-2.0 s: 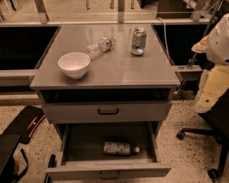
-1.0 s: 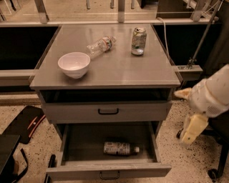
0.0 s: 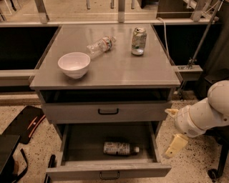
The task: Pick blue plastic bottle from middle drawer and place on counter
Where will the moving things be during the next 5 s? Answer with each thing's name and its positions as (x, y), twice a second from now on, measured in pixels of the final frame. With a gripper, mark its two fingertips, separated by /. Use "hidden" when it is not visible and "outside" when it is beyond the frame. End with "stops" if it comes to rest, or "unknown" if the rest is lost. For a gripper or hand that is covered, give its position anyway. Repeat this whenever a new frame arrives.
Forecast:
white gripper with yellow fingers: (165, 110)/(165, 157) (150, 110)/(143, 160) (142, 110)/(132, 160) (139, 109)/(127, 158) (134, 112)/(121, 157) (131, 114)/(117, 158) (131, 113)/(119, 158) (136, 122)/(126, 166) (140, 132)/(130, 174) (138, 131)/(129, 172) (133, 128)/(126, 166)

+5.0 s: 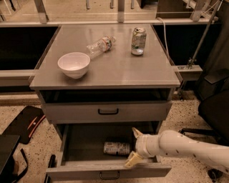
white gripper with yellow fingers: (133, 128)/(126, 166) (129, 126)/(120, 164) (124, 125)/(114, 161) (122, 124)/(111, 159) (124, 124)/(112, 158) (125, 125)/(113, 158) (127, 128)/(116, 159) (123, 130)/(112, 161) (119, 133)/(110, 161) (118, 134)/(109, 159) (117, 135)/(110, 157)

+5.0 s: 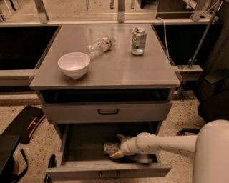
blue plastic bottle with white cap: (120, 149) (122, 145) (122, 143) (121, 138) (121, 134) (116, 123) (107, 104) (108, 94) (117, 76) (126, 39) (144, 8)
white gripper with yellow fingers: (117, 135)/(110, 157) (118, 136)/(111, 150) (117, 134)/(111, 150) (116, 128)/(110, 146) (115, 123)/(110, 142) (107, 112)/(103, 133) (95, 92)/(93, 115) (94, 81)/(93, 106) (102, 61)/(100, 88) (110, 22)/(109, 53) (126, 0)/(124, 26)

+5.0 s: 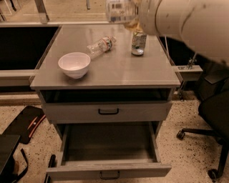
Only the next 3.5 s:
blue plastic bottle with white cap: (144, 8) (137, 10) (129, 35) (125, 52) (125, 62) stops
white gripper with yellow fingers: (126, 0)/(124, 26) (123, 6)/(122, 24) (117, 23)/(118, 49) (114, 41)/(115, 64) (115, 51)/(115, 73) (115, 51)/(115, 73) (114, 51)/(114, 73) (113, 49)/(114, 73)

